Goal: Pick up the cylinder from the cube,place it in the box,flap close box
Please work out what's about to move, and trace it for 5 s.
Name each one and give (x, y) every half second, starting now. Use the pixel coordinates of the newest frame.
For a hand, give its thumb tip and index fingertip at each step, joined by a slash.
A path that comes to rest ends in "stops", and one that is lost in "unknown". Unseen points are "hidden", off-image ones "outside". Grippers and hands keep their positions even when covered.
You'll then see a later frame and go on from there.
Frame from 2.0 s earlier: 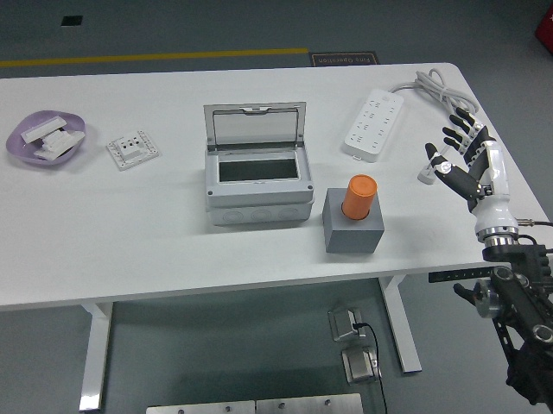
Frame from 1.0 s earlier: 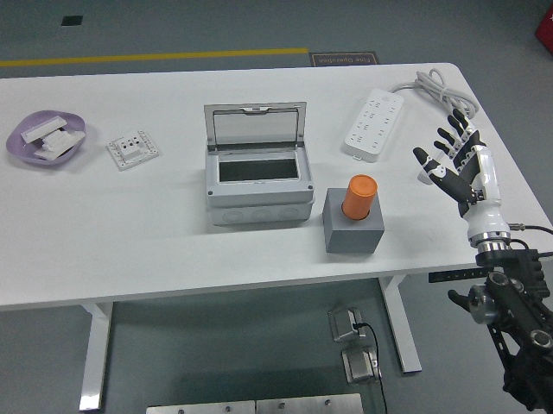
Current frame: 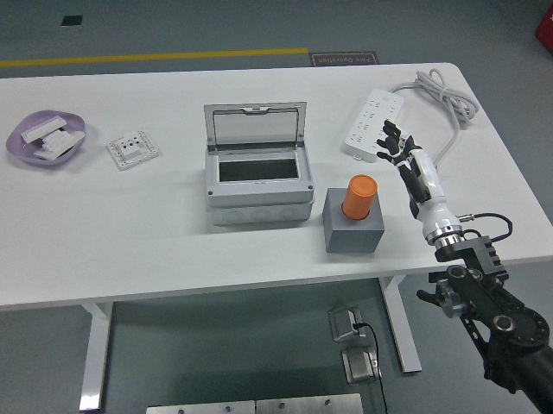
orange cylinder: (359, 198) (359, 198) (359, 198) (359, 198) (359, 198) (359, 198) (359, 198) (357, 196) (350, 183) (303, 173) (267, 157)
black and white robot hand: (389, 140)/(385, 121) (384, 144)/(387, 125) (367, 166)/(387, 134) (355, 174)/(383, 136) (344, 185)/(372, 145) (334, 193)/(360, 152) (342, 199)/(351, 158) (343, 197)/(340, 164) (333, 185)/(326, 158) (282, 181)/(271, 160) (253, 172)/(235, 156)

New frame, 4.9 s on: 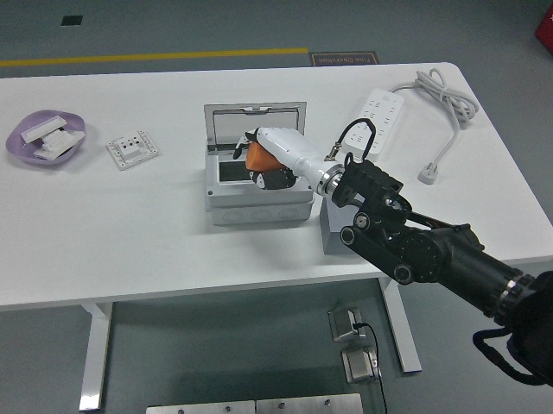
orange cylinder: (267, 159) (267, 149) (268, 152) (271, 164) (271, 167) (277, 164) (274, 167) (262, 176) stops
gray box with clear hinged lid: (258, 165) (258, 165) (258, 164) (259, 164) (259, 164) (259, 164) (259, 164) (259, 165) (259, 170) (259, 177) (259, 179)
black and white robot hand: (252, 173)/(234, 157) (256, 165)/(238, 151) (246, 160)/(230, 119) (222, 175)/(212, 114) (206, 158)/(194, 87) (209, 133)/(204, 64) (228, 117)/(235, 58) (243, 125)/(254, 72) (247, 154)/(253, 99) (243, 195)/(239, 133) (241, 213)/(235, 147)
human hand on the right: outside outside outside (132, 28)/(135, 34) (225, 55)/(236, 64) (289, 116)/(308, 127) (302, 144)/(320, 154) (274, 112)/(283, 125) (241, 110)/(248, 130) (242, 113)/(247, 133) (199, 98)/(204, 117)
human hand on the left: outside outside outside outside (60, 63)/(64, 72) outside outside (139, 47)/(144, 55) (130, 61)/(137, 70) stops

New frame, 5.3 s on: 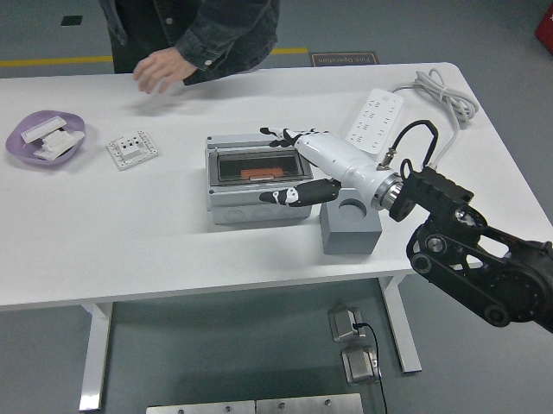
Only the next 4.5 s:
black and white robot hand: (259, 197)/(260, 130) (361, 135)/(382, 86) (484, 123)/(473, 111) (461, 137)/(456, 124) (393, 148)/(419, 110) (382, 135)/(401, 89) (390, 137)/(394, 110) (403, 115)/(404, 88) (416, 95)/(417, 67) (403, 114)/(408, 93)

